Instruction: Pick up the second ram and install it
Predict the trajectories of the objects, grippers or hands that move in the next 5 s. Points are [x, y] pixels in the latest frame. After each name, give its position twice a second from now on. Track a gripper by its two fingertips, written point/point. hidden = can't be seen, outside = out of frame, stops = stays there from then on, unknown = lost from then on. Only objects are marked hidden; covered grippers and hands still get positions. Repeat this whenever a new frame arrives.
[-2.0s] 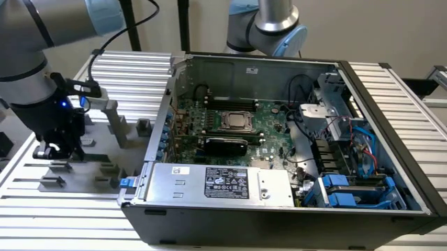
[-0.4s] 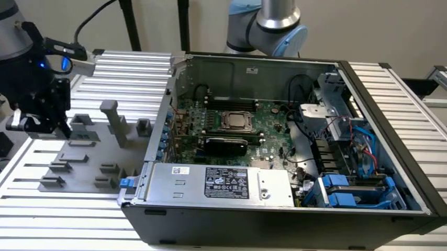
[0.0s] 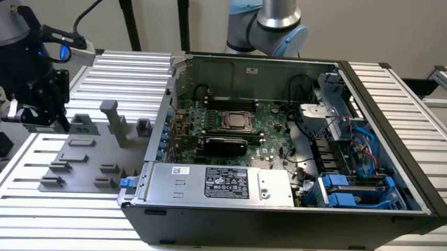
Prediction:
green RAM stick: [61, 129] [65, 122] [74, 112] [84, 106] [94, 101] [105, 95] [116, 92] [128, 90] [140, 89] [152, 88] [165, 87]
gripper: [65, 131]/[65, 131] [70, 123]/[70, 123] [79, 115]/[79, 115] [86, 105]/[86, 105] [97, 97]/[97, 97] [109, 96]/[109, 96] [121, 94]/[121, 94] [133, 93]/[133, 93] [147, 92]/[147, 92] [159, 90]/[159, 90] [171, 89]/[171, 89]

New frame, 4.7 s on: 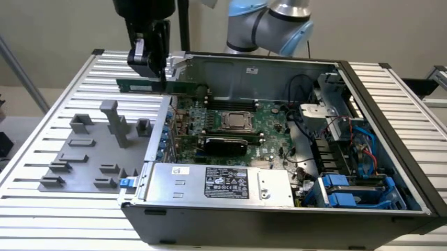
green RAM stick: [157, 87] [171, 86] [184, 85] [198, 85] [212, 84] [219, 83] [225, 83] [230, 83] [234, 84] stops
gripper: [164, 90]/[164, 90] [176, 88]/[176, 88] [189, 87]/[189, 87] [202, 87]/[202, 87] [214, 87]/[214, 87] [222, 86]/[222, 86] [227, 86]/[227, 86] [232, 86]/[232, 86] [236, 87]/[236, 87] stops

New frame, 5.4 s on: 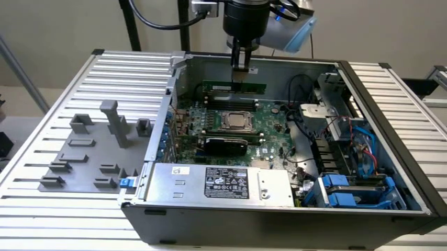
green RAM stick: [234, 87] [234, 87] [234, 89] [234, 92] [235, 95] [237, 98] [237, 102] [237, 106] [236, 109] [236, 112] [235, 116]
gripper: [236, 90]/[236, 90] [236, 90]/[236, 90] [236, 92]/[236, 92] [235, 95]/[235, 95] [237, 98]/[237, 98] [239, 102]/[239, 102] [238, 105]/[238, 105] [238, 109]/[238, 109] [238, 112]/[238, 112] [237, 116]/[237, 116] [237, 119]/[237, 119]

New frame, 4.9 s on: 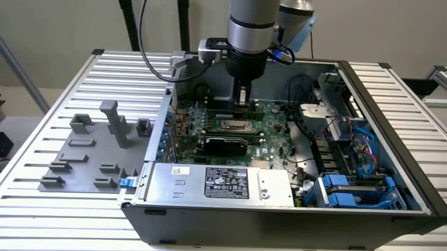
green RAM stick: [235, 115] [235, 118] [234, 121] [234, 124] [234, 126] stops
gripper: [237, 118]/[237, 118] [236, 121]/[236, 121] [236, 124]/[236, 124] [236, 127]/[236, 127] [235, 129]/[235, 129] stops

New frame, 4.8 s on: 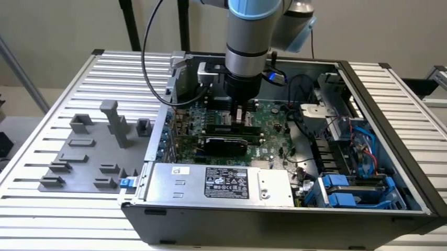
gripper: [234, 132]/[234, 132] [234, 132]/[234, 132] [234, 133]/[234, 133] [234, 133]/[234, 133] [234, 133]/[234, 133] [234, 133]/[234, 133] [235, 118]/[234, 143] [235, 116]/[235, 141] [236, 112]/[235, 137] [235, 127]/[235, 127] [235, 127]/[235, 127]

